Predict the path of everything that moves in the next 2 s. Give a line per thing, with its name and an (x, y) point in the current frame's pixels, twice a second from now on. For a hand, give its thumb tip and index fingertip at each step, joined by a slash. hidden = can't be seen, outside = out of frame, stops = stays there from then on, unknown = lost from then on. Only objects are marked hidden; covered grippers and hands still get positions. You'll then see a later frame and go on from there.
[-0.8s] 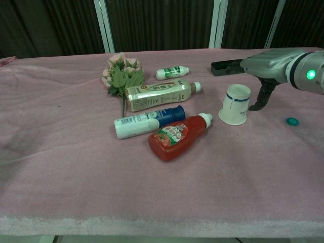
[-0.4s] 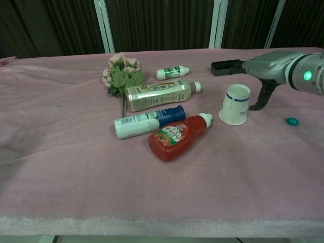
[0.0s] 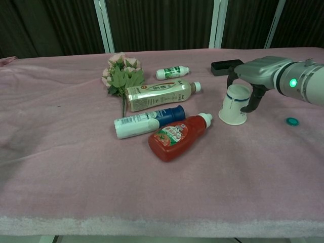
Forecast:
white paper cup with blue stripe: (235, 105) (268, 105) (291, 107) (295, 111) (295, 111)
robot hand: (242, 110)/(229, 89) (276, 109)/(261, 88) (300, 111)/(282, 90) (312, 109)/(292, 84) (323, 101)/(301, 68)

